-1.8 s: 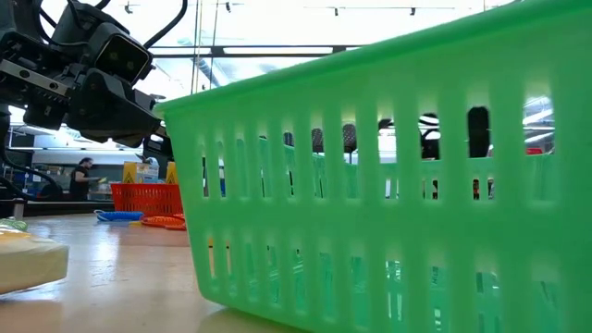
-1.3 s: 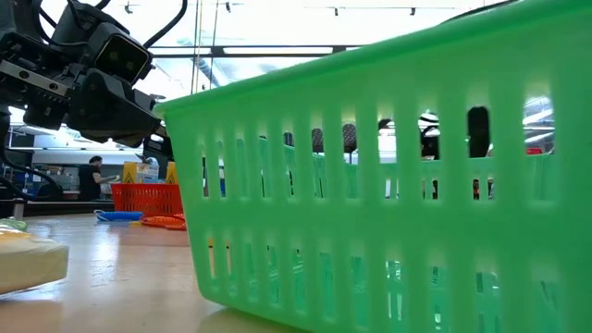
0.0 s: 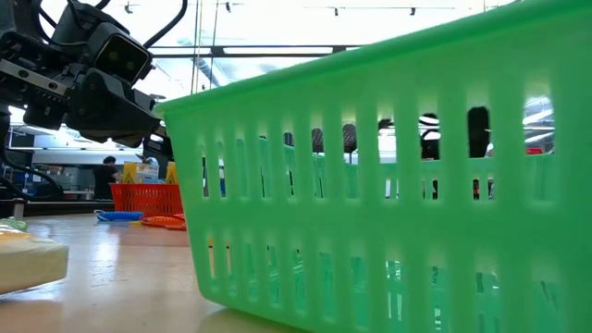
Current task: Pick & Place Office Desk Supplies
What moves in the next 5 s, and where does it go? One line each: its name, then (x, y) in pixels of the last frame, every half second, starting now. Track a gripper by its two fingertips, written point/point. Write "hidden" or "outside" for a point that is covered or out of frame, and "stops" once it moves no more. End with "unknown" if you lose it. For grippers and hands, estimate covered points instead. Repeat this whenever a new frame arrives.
robot's right gripper: (437, 222)/(437, 222) (429, 219)/(433, 212) (430, 222)/(433, 217) (428, 222)/(428, 221) (415, 197)/(415, 197) (428, 170)/(428, 170) (428, 170)/(428, 170) (427, 170)/(428, 170) (416, 177)/(430, 174) (438, 201)/(448, 198) (455, 182)/(463, 182)

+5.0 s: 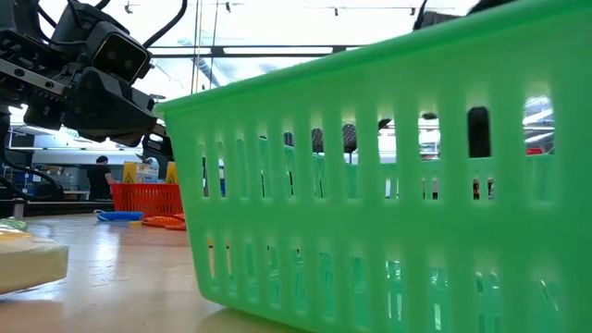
robot's left gripper: (152, 124)/(150, 123) (151, 124)/(149, 123) (151, 123)/(149, 122) (152, 123)/(150, 122) (152, 123)/(150, 122) (152, 123)/(150, 122) (152, 123)/(150, 122) (150, 123)/(149, 122) (148, 122)/(147, 121) (149, 122)/(147, 121) (176, 107)/(175, 107)
robot's right gripper: (455, 182)/(463, 182) (508, 198)/(513, 198) (505, 223)/(511, 220) (514, 240)/(514, 239) (472, 190)/(472, 190) (449, 161)/(449, 160) (443, 161)/(443, 161) (442, 172)/(442, 172) (450, 186)/(451, 185) (432, 187)/(443, 181) (379, 148)/(393, 146)

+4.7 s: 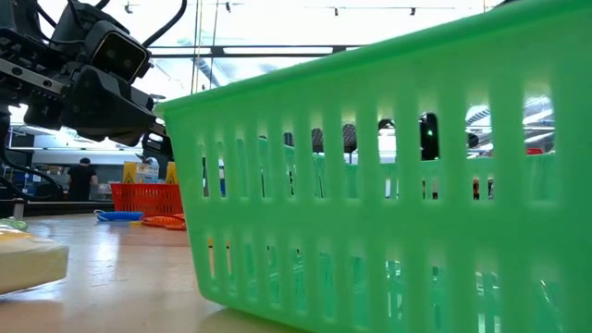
robot's left gripper: (151, 123)/(149, 122) (179, 101)/(178, 100) (181, 103)/(180, 102) (181, 106)/(179, 105) (191, 108)/(190, 108) (189, 118)/(188, 117) stops
robot's right gripper: (424, 184)/(439, 178) (348, 111)/(359, 112) outside outside/(411, 19) (492, 26)/(465, 43) outside/(512, 7) outside outside outside outside outside

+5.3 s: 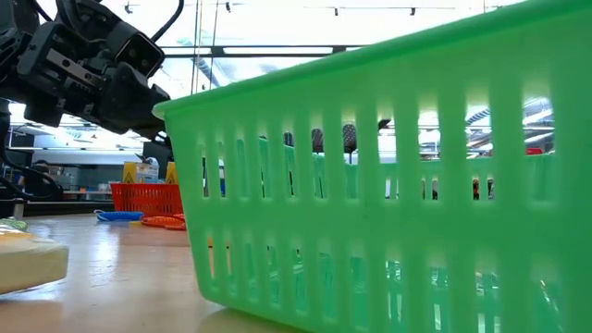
orange coiled keychain with metal ring: (166, 221) (166, 221) (168, 221) (176, 221) (182, 219) (182, 219) (182, 219) (183, 219) (190, 216) (204, 178) hidden
robot's left gripper: (188, 114)/(187, 114) (182, 168)/(181, 168) (160, 218)/(152, 215) (174, 210)/(169, 213) (198, 179)/(201, 178) (199, 196)/(199, 196) (200, 200)/(200, 199) (211, 208)/(211, 209) (211, 201)/(211, 201) (215, 143)/(215, 143) (217, 94)/(217, 94)
robot's right gripper: outside (556, 23)/(545, 28) (551, 30)/(541, 35) (551, 34)/(540, 39) (546, 38)/(536, 43) (543, 39)/(533, 44) (538, 41)/(529, 46) (538, 41)/(529, 46) (538, 41)/(529, 46) (530, 45)/(521, 50) (496, 74)/(490, 78)

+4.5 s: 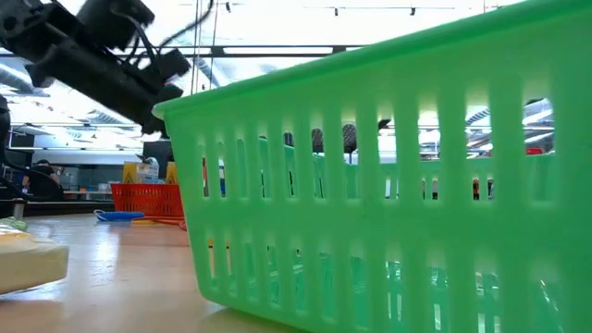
orange coiled keychain with metal ring: (204, 178) hidden hidden (289, 62) (309, 59) (321, 57) (321, 56) (321, 55) (321, 54) (316, 54) (303, 57)
robot's left gripper: (215, 143)/(215, 143) (217, 94)/(217, 94) (255, 23)/(255, 23) (313, 15)/(313, 15) (326, 17)/(326, 17) (326, 17)/(326, 17) (326, 18)/(326, 18) (325, 17)/(325, 16) (325, 11)/(325, 11) (325, 12)/(325, 12) (325, 16)/(325, 16)
robot's right gripper: (530, 45)/(521, 50) (496, 74)/(490, 78) (460, 57)/(448, 73) (394, 26)/(388, 42) (341, 19)/(340, 33) (333, 17)/(331, 28) (331, 20)/(330, 28) (331, 16)/(330, 22) (332, 14)/(330, 22) (329, 15)/(328, 24) (298, 33)/(298, 36)

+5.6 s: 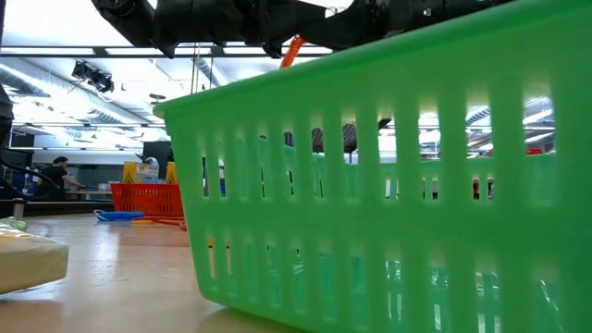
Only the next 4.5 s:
robot's left gripper: (324, 16)/(324, 16) (317, 6)/outside (311, 39)/(313, 26) (310, 40)/(313, 28) (311, 39)/(313, 26) (311, 39)/(313, 25) (311, 40)/(313, 27) (311, 39)/(313, 25) (313, 34)/(312, 19) (313, 32)/(311, 17)
robot's right gripper: (300, 34)/(300, 34) (300, 36)/(300, 37) (328, 70)/(329, 70) (394, 92)/(395, 92) (416, 129)/(417, 128) (432, 156)/(433, 156) (427, 174)/(427, 173) (417, 183)/(431, 178) (387, 167)/(402, 163) (376, 113)/(389, 110)

